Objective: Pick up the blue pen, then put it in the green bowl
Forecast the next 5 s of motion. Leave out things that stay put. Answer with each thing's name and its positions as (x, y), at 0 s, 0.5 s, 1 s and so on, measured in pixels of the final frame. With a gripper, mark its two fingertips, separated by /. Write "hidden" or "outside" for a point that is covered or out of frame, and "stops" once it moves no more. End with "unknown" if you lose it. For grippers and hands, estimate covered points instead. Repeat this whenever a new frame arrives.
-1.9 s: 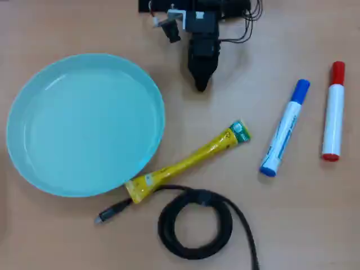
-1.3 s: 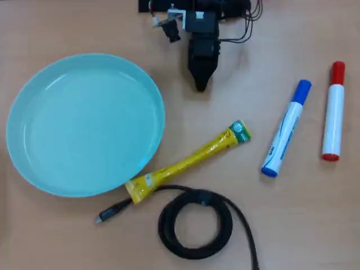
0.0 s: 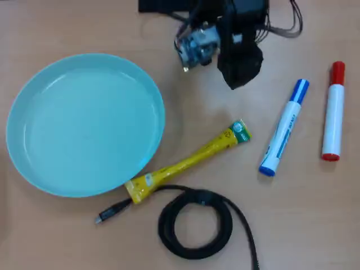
blue-capped white marker: (285, 128) (285, 128) (285, 128) (285, 128) (285, 128) (285, 128) (285, 128) (284, 127) (284, 123) (293, 109) (295, 86)
gripper: (236, 89)/(236, 89) (259, 83)/(255, 80) (297, 108)/(268, 87) (315, 115)/(282, 97) (323, 114)/(288, 98) (319, 119)/(285, 107) (312, 122)/(280, 110) (291, 117)/(281, 113) (291, 118)/(284, 110) (306, 104)/(297, 97) (322, 72)/(310, 67)

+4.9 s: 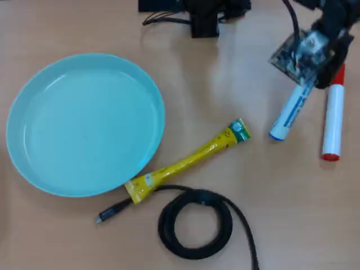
blue-capped white marker: (303, 90) (263, 68) (218, 55) (160, 78) (140, 84) (121, 91) (102, 98) (107, 107) stops
gripper: (319, 82)/(308, 76) (296, 64)/(287, 57) (232, 54)/(229, 48) (166, 92)/(167, 86) (117, 86)/(123, 81) (104, 105)/(110, 100) (104, 111)/(111, 105) (86, 121)/(114, 98) (160, 140)/(167, 112) (186, 102)/(189, 82) (208, 99)/(205, 77)

